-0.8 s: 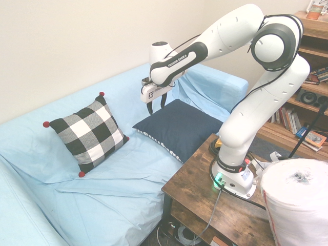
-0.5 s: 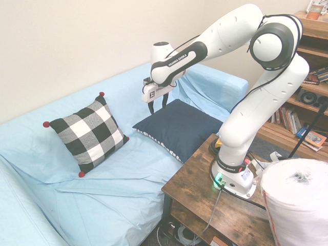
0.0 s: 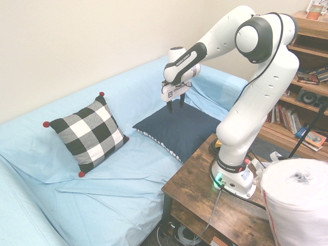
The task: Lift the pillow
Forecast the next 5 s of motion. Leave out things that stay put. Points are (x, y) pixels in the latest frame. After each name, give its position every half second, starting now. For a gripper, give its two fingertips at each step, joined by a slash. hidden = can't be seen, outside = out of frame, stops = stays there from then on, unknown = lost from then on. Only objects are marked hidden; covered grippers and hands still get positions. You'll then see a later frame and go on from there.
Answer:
navy pillow with striped side: (180, 129) (180, 129) (180, 129) (180, 129) (180, 129) (180, 129) (177, 126) (168, 117) (159, 106) (149, 99) (144, 96)
robot gripper: (171, 113)/(181, 108) (191, 124)/(200, 118) (206, 134)/(214, 127) (208, 141)/(217, 134) (206, 147)/(215, 139) (201, 149)/(210, 141) (193, 141)/(202, 134) (177, 121)/(186, 116) (159, 104)/(168, 99) (143, 89)/(154, 85) (129, 79)/(140, 75)

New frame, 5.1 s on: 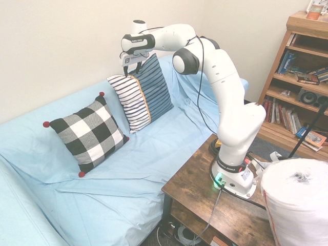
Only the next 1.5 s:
robot gripper: (127, 77)/(137, 73) (128, 76)/(138, 73) (131, 92)/(143, 87) (133, 101)/(145, 95)

